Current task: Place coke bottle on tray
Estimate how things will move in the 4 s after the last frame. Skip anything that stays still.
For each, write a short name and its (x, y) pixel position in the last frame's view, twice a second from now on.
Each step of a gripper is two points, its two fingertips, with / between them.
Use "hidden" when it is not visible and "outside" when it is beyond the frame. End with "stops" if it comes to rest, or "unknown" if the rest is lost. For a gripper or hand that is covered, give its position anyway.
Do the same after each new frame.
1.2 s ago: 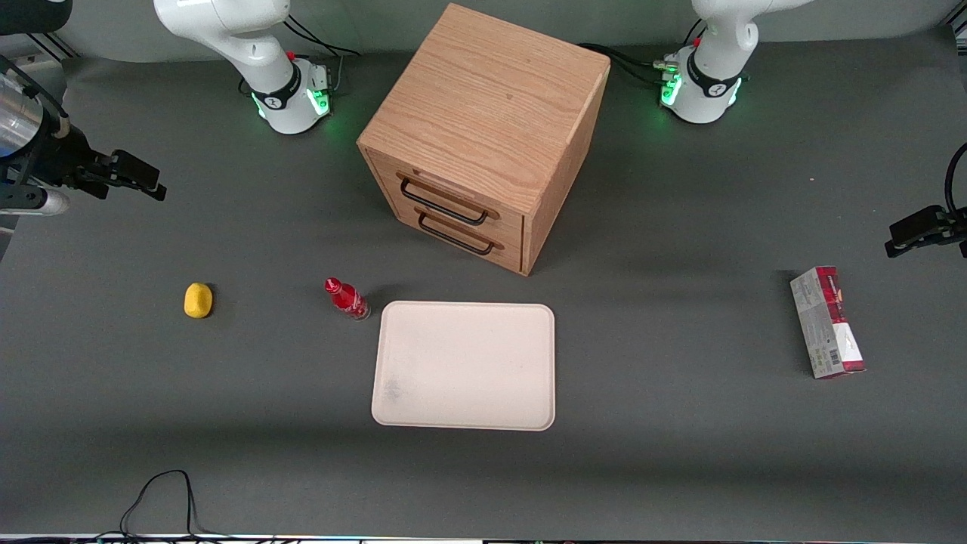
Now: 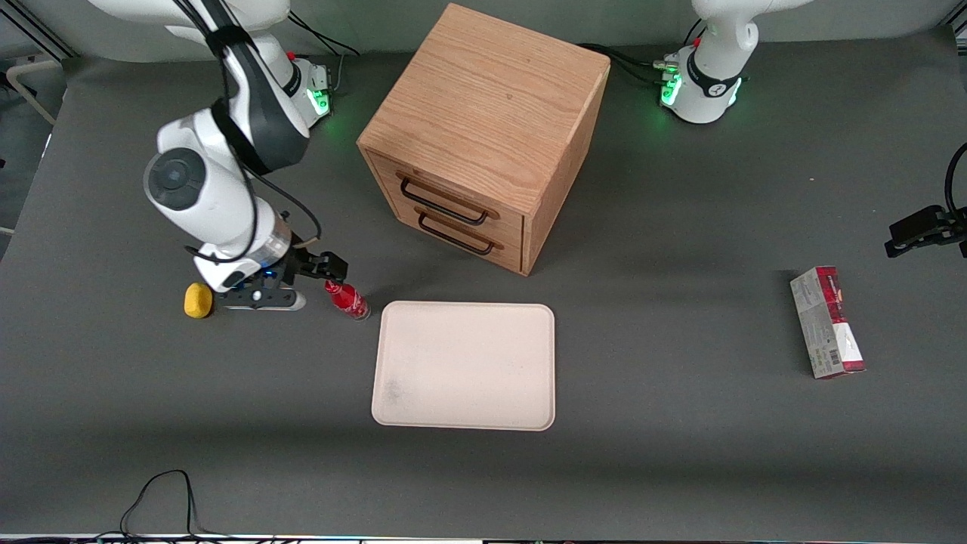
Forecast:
red coke bottle: (348, 299) (348, 299) (348, 299) (345, 300) (317, 307) (337, 341) (374, 376) (388, 389) (393, 393)
gripper: (293, 280)/(339, 281) (313, 284)/(354, 285) (325, 291)/(355, 292) (327, 293)/(343, 294) (280, 289)/(300, 289) (324, 334)/(345, 332) (363, 377)/(381, 375) (370, 383)/(388, 381) (366, 392)/(401, 386)

